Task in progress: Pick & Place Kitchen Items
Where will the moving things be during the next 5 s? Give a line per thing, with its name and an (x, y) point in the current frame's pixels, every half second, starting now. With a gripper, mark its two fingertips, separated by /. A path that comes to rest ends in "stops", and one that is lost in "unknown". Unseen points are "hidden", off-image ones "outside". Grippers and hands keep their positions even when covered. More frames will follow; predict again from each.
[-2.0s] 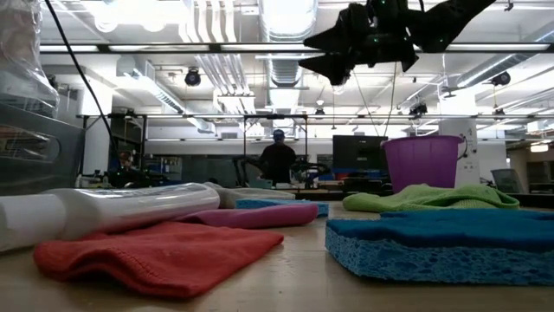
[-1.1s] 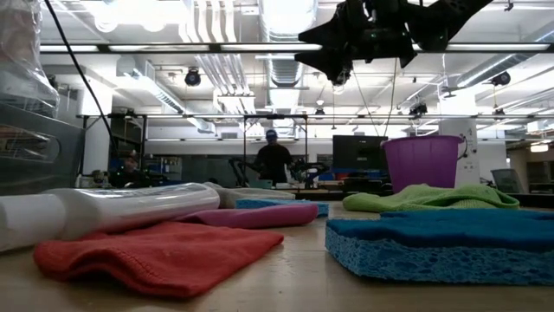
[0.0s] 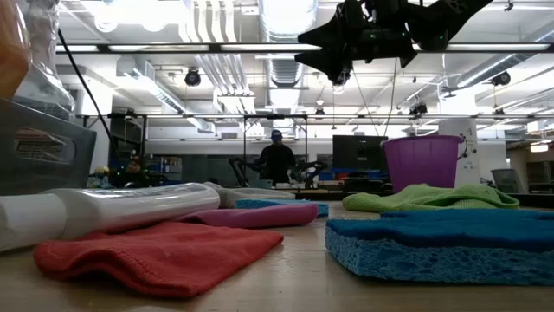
orange liquid bottle: (10, 50) (22, 52) stops
robot's right gripper: (296, 40)/(294, 58) (296, 42)/(294, 61) (296, 41)/(294, 61) (281, 52)/(276, 74) (267, 71)/(255, 93) (259, 66)/(244, 90) (259, 59)/(243, 88) (256, 73)/(235, 105) (236, 38)/(234, 40) outside outside

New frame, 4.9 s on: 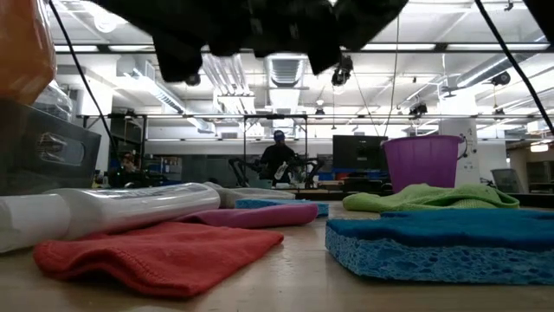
orange liquid bottle: (23, 50) (15, 50) (15, 50) (15, 50) (15, 50) (15, 50) (13, 50) (10, 50) (10, 50) (10, 50) hidden

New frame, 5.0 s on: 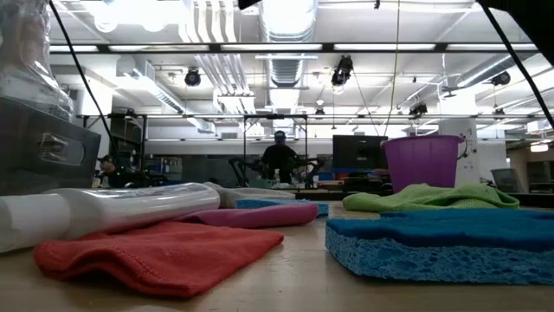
clear spray bottle: (35, 106) (35, 106) (36, 107) (37, 108) (39, 109) (42, 110) stops
robot's right gripper: outside outside outside outside outside outside (266, 3)/(257, 20) (208, 101)/(191, 101) (139, 39)/(125, 51) outside outside

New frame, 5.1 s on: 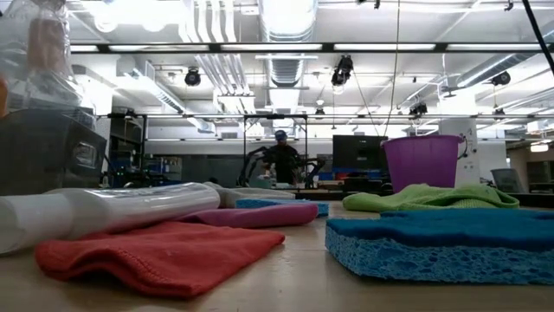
white plastic restorer bottle: (111, 213) (111, 213) (111, 213) (111, 213) (111, 213) (111, 213) (111, 213) (111, 213) (111, 213) (111, 213) (128, 210)
red cloth: (159, 256) (159, 256) (159, 256) (159, 256) (159, 256) (159, 256) (159, 256) (159, 256) (159, 256) (159, 256) (181, 255)
robot's left gripper: outside (223, 28)/(218, 15) (190, 65)/(186, 53) (189, 77)/(186, 71) (189, 84)/(185, 79) stops
robot's right gripper: outside outside outside outside (94, 62)/(104, 74) (52, 189)/(56, 162) (50, 179)/(36, 143) (31, 162)/(19, 130) (3, 123)/(1, 100) outside (80, 258)/(49, 224)

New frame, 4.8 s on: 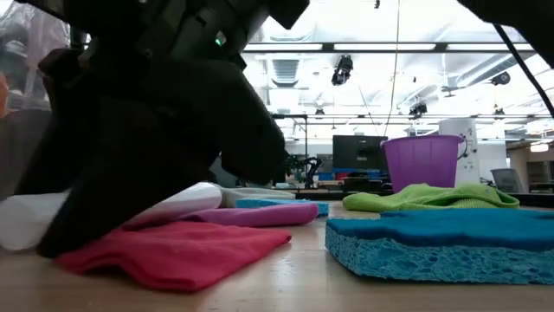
white plastic restorer bottle: (114, 211) (149, 209) (161, 209) (174, 209) (186, 209) (187, 209) (193, 208) (206, 208) (222, 207) (204, 123) hidden
red cloth: (175, 253) (190, 259) (200, 258) (210, 257) (220, 256) (220, 256) (220, 256) (217, 258) (231, 260) (199, 274) (190, 277)
pink cloth: (227, 218) (229, 217) (233, 216) (237, 216) (241, 216) (241, 216) (242, 216) (244, 217) (255, 217) (225, 223) (216, 224)
blue sponge: (443, 246) (443, 246) (446, 246) (449, 246) (452, 246) (452, 246) (452, 246) (452, 246) (459, 247) stops
blue sponge: (282, 207) (282, 207) (282, 207) (282, 207) (282, 207) (284, 207) (291, 207) (298, 207) stops
robot's right gripper: (57, 250)/(32, 211) (74, 247)/(62, 233) (95, 206)/(95, 206) (158, 142)/(146, 138) (206, 193)/(156, 170) (178, 201)/(151, 187) (169, 235)/(143, 220) (169, 245)/(150, 233) (177, 224)/(161, 215) (144, 35)/(126, 42) outside

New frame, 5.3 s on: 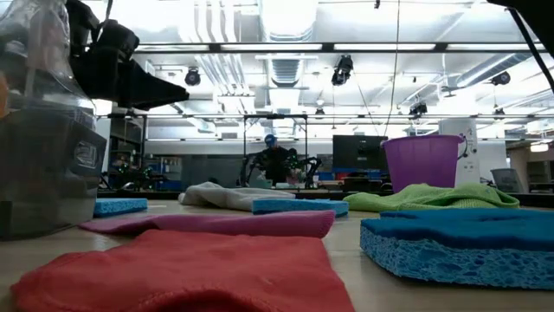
white plastic restorer bottle: hidden hidden hidden hidden (42, 87) (44, 95) (47, 105) (49, 113) (46, 113) (43, 114) (41, 114)
robot's left gripper: (188, 92)/(184, 88) (188, 92)/(184, 88) (187, 77)/(182, 71) (180, 73)/(174, 67) (179, 74)/(174, 68) (179, 74)/(174, 68) (179, 75)/(174, 69) (179, 73)/(174, 66) (173, 69)/(164, 60) (168, 97)/(159, 87) (166, 104)/(157, 94)
robot's right gripper: outside outside outside outside outside outside outside outside outside (291, 56)/(289, 64) (365, 97)/(356, 103)

